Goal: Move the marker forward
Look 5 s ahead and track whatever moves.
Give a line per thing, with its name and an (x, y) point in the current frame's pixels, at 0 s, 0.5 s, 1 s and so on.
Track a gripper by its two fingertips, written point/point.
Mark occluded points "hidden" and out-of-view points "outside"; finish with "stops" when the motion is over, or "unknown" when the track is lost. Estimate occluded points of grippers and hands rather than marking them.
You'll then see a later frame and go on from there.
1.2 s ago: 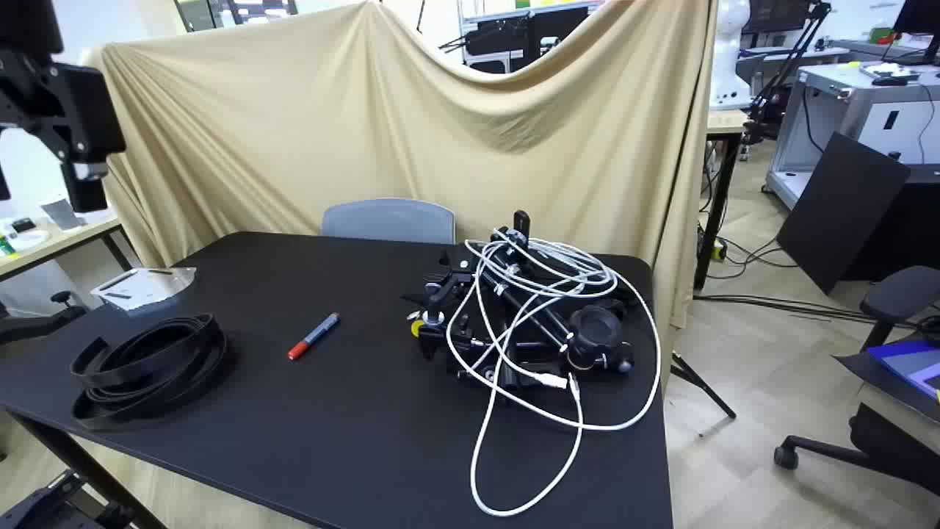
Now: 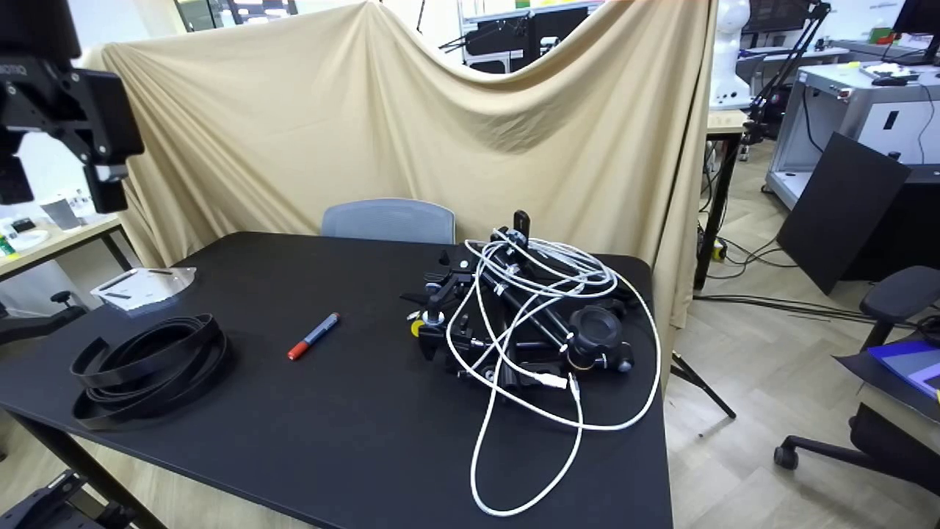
gray marker with red cap: (313, 336) (313, 336) (313, 336) (313, 336) (313, 336) (313, 336) (313, 336) (313, 336) (312, 336) (307, 337) (282, 339)
black robot gripper: (18, 203)/(112, 210) (198, 244)/(267, 245) (262, 261)/(316, 263) (266, 265)/(312, 271) (271, 274)/(316, 279) (277, 304)/(320, 307) (287, 314)/(326, 318) (296, 323)/(327, 327) (304, 328)/(324, 331) (307, 330)/(316, 333) (283, 332)/(294, 336)

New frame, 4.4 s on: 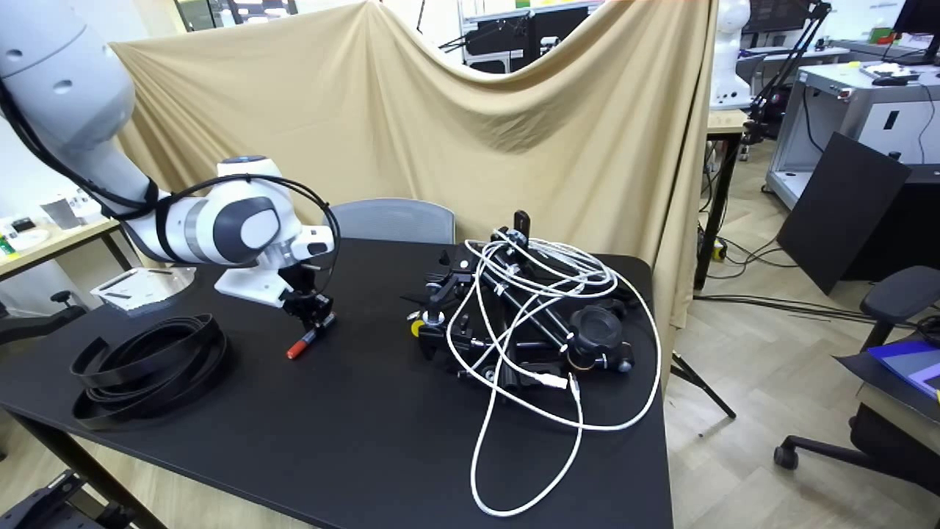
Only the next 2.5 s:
gray marker with red cap: (311, 336) (287, 339) (263, 341) (267, 361) (274, 385) (280, 404)
black robot gripper: (311, 329)/(320, 332) (288, 332)/(298, 336) (265, 335)/(276, 339) (268, 355)/(279, 359) (275, 377)/(287, 383) (280, 395)/(292, 401)

